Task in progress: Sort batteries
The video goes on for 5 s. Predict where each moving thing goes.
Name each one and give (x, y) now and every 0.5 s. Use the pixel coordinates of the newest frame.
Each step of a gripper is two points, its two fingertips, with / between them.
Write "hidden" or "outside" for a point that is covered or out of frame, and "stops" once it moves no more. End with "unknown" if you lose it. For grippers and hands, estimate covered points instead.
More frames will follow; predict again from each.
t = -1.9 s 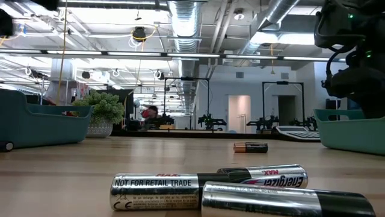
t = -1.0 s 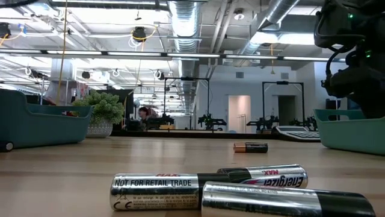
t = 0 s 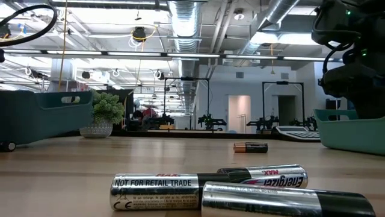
copper and black battery: hidden hidden hidden hidden (148, 46) (267, 63) (329, 77) (350, 97) hidden hidden hidden
robot's left gripper: outside outside outside outside (154, 42)/(155, 40) (287, 61)/(290, 59) (343, 82)/(347, 81) (352, 100)/(356, 99) (343, 103)/(356, 100) (311, 66)/(320, 61) (260, 22)/(268, 15)
robot's right gripper: (370, 136)/(384, 139) (366, 136)/(381, 139) (364, 135)/(378, 139) (358, 88)/(370, 98) (365, 70)/(370, 79) (339, 15)/(335, 27) (336, 5)/(331, 17) (335, 5)/(330, 17) (335, 6)/(330, 17) (337, 9)/(333, 21) (313, 23)/(310, 33)

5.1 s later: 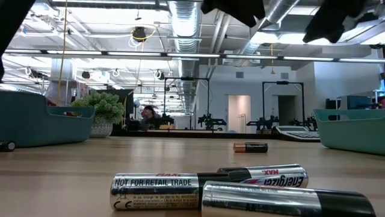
copper and black battery: (251, 146) (251, 146) (251, 146) (251, 146) (251, 146) (255, 118) (327, 81) hidden hidden hidden hidden
robot's left gripper: (254, 26)/(262, 19) (192, 30)/(198, 21) (127, 30)/(129, 16) (114, 34)/(113, 20) (114, 35)/(114, 22) (116, 34)/(113, 24) (124, 49)/(123, 38) (141, 49)/(141, 39) (150, 28)/(149, 14) outside (208, 19)/(214, 1)
robot's right gripper: (306, 33)/(303, 42) (273, 84)/(273, 90) (246, 127)/(252, 129) (238, 132)/(247, 135) (252, 159)/(257, 157) (252, 142)/(252, 142) (316, 75)/(316, 76) outside outside outside outside

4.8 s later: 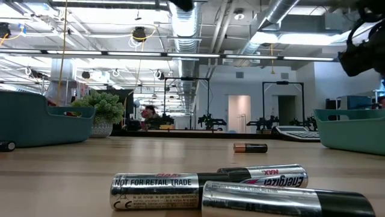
silver Energizer battery: (171, 192) (171, 192) (171, 192) (117, 176) (64, 161) hidden hidden hidden hidden hidden hidden
silver Energizer battery: (288, 206) (288, 206) (288, 206) (283, 202) (278, 198) stops
robot's left gripper: (190, 8)/outside (205, 77)/(218, 59) (165, 158)/(170, 171) outside outside (100, 46)/(99, 45) (58, 96)/(59, 95) (39, 132)/(40, 132) (41, 133)/(41, 133) (62, 92)/(64, 89) (69, 78)/(71, 74)
robot's right gripper: outside outside outside outside outside (383, 100)/outside (371, 97)/(384, 108) (361, 101)/(378, 112) (360, 100)/(378, 111) (359, 72)/(373, 82) (330, 25)/(341, 37)

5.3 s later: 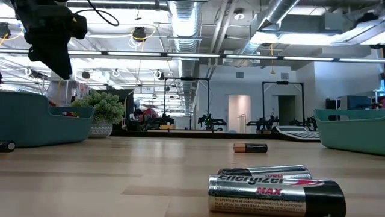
robot's left gripper: (70, 78)/(72, 74) (70, 78)/(72, 74) (69, 78)/(72, 73) (73, 75)/(77, 70) (74, 76)/(77, 70) (74, 76)/(76, 71) (74, 76)/(76, 71) (74, 76)/(76, 71) (77, 74)/(77, 70) (104, 44)/(104, 38) (148, 25)/(149, 16)
robot's right gripper: outside outside outside outside outside outside outside outside outside (380, 118)/outside (381, 71)/outside

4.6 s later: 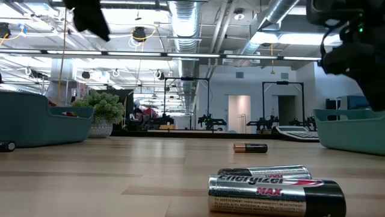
copper and black battery: (250, 148) (250, 148) (250, 148) (250, 148) (250, 148) (250, 148) (250, 148) (250, 148) (250, 148) (252, 122) (253, 96)
silver Energizer battery: (265, 181) (265, 181) (265, 181) (265, 181) hidden hidden (98, 24) (72, 53) (34, 96) hidden hidden
robot's left gripper: (110, 40)/(109, 34) (157, 25)/(158, 15) (255, 64)/(270, 54) (277, 175)/(304, 181) (246, 196)/(251, 199) (237, 9)/(239, 5) (140, 19)/(140, 16) (71, 66)/(71, 64) (40, 97)/(40, 96) (35, 107)/(35, 106) (38, 107)/(37, 104)
robot's right gripper: (379, 113)/outside outside outside outside outside outside (309, 28)/(309, 41) (249, 78)/(250, 85) (248, 132)/(247, 132) (255, 160)/(253, 158) (260, 163)/(260, 162)

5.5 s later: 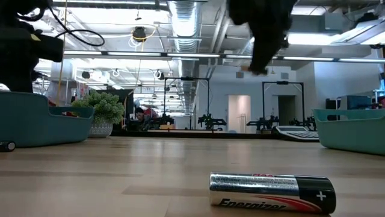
copper and black battery: (254, 70) (321, 94) (374, 114) hidden hidden hidden hidden hidden hidden hidden hidden
black-tipped battery: (5, 146) (5, 146) (5, 146) (5, 146) (5, 146) (5, 146) (5, 146) (4, 146) (4, 146) (3, 141) (1, 121)
robot's left gripper: (33, 106)/(32, 102) (60, 59)/(59, 52) (92, 38)/(91, 30) (95, 44)/(94, 35) (72, 32)/(71, 20) (17, 19)/(0, 6) outside outside (12, 154)/outside outside (12, 109)/(5, 107)
robot's right gripper: (255, 75)/(255, 75) (313, 70)/(313, 71) (382, 123)/(382, 123) outside (375, 119)/outside (346, 53)/(353, 62) (347, 40)/(353, 51) (343, 39)/(349, 51) stops

